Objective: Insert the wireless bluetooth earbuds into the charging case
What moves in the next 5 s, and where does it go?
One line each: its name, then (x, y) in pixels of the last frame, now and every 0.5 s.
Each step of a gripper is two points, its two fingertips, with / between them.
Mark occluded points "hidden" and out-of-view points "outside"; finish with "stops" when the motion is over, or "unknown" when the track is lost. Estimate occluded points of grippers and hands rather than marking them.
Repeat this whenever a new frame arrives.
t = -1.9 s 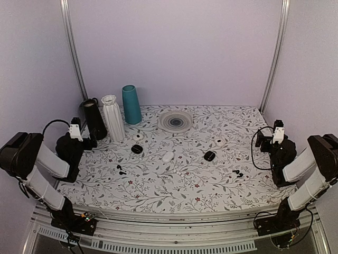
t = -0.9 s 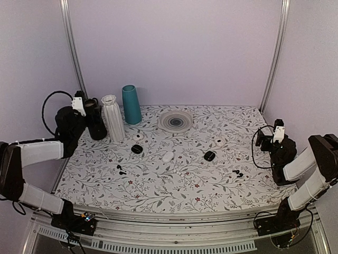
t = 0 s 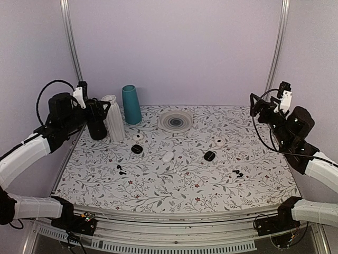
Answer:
cream earbud charging case: (220, 142) (220, 142) (220, 142) (220, 142) (220, 142) hidden hidden hidden hidden (188, 134) (181, 134)
robot's left gripper: (95, 106)/(111, 104) (133, 117)/(147, 120) (141, 128)/(157, 128) (141, 123)/(157, 123) (147, 121)/(162, 120) (144, 123)/(160, 122) (143, 124)/(158, 122) (143, 125)/(156, 121) (147, 130)/(157, 124) (158, 134)/(166, 128) (167, 137)/(173, 134)
robot's right gripper: (251, 95)/(270, 98) (229, 130)/(246, 133) (223, 131)/(241, 133) (217, 135)/(232, 136) (214, 142)/(227, 141) (214, 145)/(224, 143) (214, 144)/(224, 142) (213, 144)/(222, 141) (208, 143)/(216, 141) (189, 137)/(196, 132) (176, 140)/(183, 133)

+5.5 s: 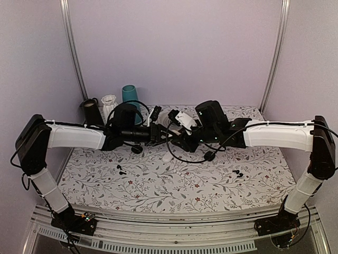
cream earbud charging case: (174, 134) (172, 134) (173, 126) (172, 121) (172, 119) (173, 121) (174, 121) (174, 121) (175, 122) stops
robot's left gripper: (173, 138)/(176, 136) (174, 138)/(175, 137) (170, 126)/(172, 126) (168, 117)/(168, 118) (169, 122)/(169, 124) (169, 122)/(169, 124) (171, 121)/(170, 123) (171, 121)/(170, 123) (171, 123)/(170, 125) stops
robot's right gripper: (172, 142)/(178, 134) (169, 144)/(181, 130) (172, 138)/(185, 125) (177, 119)/(186, 113) (178, 118)/(183, 114) (181, 113)/(188, 109) (181, 118)/(190, 111) (179, 119)/(188, 110) (180, 116)/(188, 108) (179, 121)/(183, 116) (177, 119)/(179, 117)

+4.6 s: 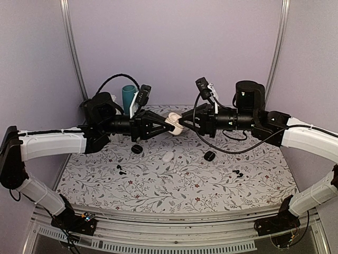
cream earbud charging case: (175, 123) (175, 123) (174, 123) (175, 122) (175, 122) (176, 123) (171, 124) (162, 132) (159, 122) (160, 117) (160, 117)
robot's left gripper: (171, 125)/(171, 127) (171, 125)/(170, 127) (171, 124)/(170, 127) (172, 124)/(170, 129) (171, 125)/(170, 128) (172, 127)/(171, 129) (167, 128)/(168, 131) (157, 137)/(158, 140) (156, 127)/(157, 130) (156, 121)/(157, 125) (156, 121)/(157, 124)
robot's right gripper: (179, 121)/(183, 117) (177, 119)/(179, 117) (177, 119)/(178, 118) (178, 117)/(179, 115) (179, 117)/(180, 115) (177, 118)/(181, 114) (182, 103)/(198, 100) (211, 128)/(229, 134) (242, 148)/(255, 156) (240, 151)/(247, 155) (239, 151)/(245, 153)

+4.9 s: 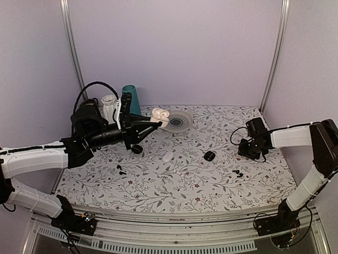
cream earbud charging case: (160, 117) (160, 117) (160, 116) (161, 116) (161, 116) (163, 117) (166, 125) (167, 127) (171, 133) (175, 132) (178, 133)
robot's left gripper: (156, 121)/(157, 125) (156, 121)/(157, 124) (156, 120)/(157, 123) (157, 120)/(158, 123) (157, 120)/(158, 123) (158, 121)/(159, 124) (162, 128)/(164, 131) (164, 130)/(165, 133) (167, 137)/(169, 140) (172, 136)/(174, 138) (174, 137)/(176, 139)
robot's right gripper: (239, 151)/(245, 154) (239, 153)/(244, 154) (239, 154)/(243, 155) (239, 154)/(243, 155) (238, 154)/(242, 154) (236, 155)/(239, 155) (233, 155)/(235, 155) (226, 159)/(229, 159) (215, 146)/(218, 146) (208, 132)/(211, 132) (197, 125)/(201, 124)

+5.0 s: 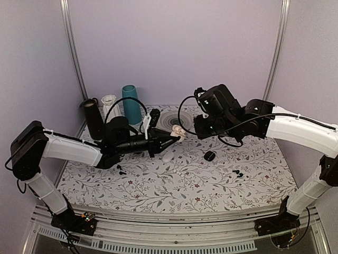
cream earbud charging case: (178, 133) (179, 135) (179, 135) (180, 134) (181, 133) (179, 129) (179, 128) stops
robot's left gripper: (175, 137)/(176, 139) (179, 139)/(179, 142) (180, 138)/(180, 141) (179, 138)/(180, 141) (178, 137)/(178, 139) (175, 129)/(176, 132) (177, 131)/(179, 135) (177, 131)/(179, 135) (178, 133)/(180, 137) (177, 132)/(179, 135) (176, 129)/(178, 132)
robot's right gripper: (196, 124)/(200, 123) (184, 126)/(187, 124) (181, 124)/(185, 122) (183, 125)/(188, 122) (183, 124)/(187, 121) (181, 121)/(185, 119) (182, 121)/(186, 120) (184, 121)/(188, 120) (187, 125)/(191, 123) (189, 123)/(193, 121) (186, 122)/(190, 120)

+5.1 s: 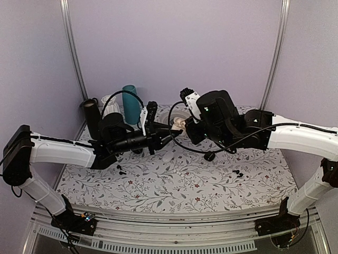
cream earbud charging case: (179, 125) (178, 125) (178, 125) (177, 125) (177, 125) (176, 125) (173, 123) (172, 121) stops
cream earbud: (183, 123) (182, 124) (181, 124) (180, 124) (180, 124) (178, 124) hidden hidden hidden (176, 117) (176, 117)
robot's left gripper: (176, 129)/(177, 132) (175, 130)/(177, 132) (175, 130)/(176, 132) (175, 129)/(176, 132) (175, 129)/(176, 132) (174, 130)/(175, 132) (171, 127)/(172, 130) (170, 125)/(171, 128) (169, 123)/(170, 126) stops
robot's right gripper: (186, 122)/(190, 120) (184, 124)/(188, 121) (183, 125)/(188, 121) (182, 125)/(188, 121) (180, 125)/(187, 120) (178, 125)/(186, 120) (175, 123)/(183, 118) (175, 121)/(183, 117) (174, 119)/(183, 115) (184, 105)/(193, 103) (179, 108)/(186, 108)

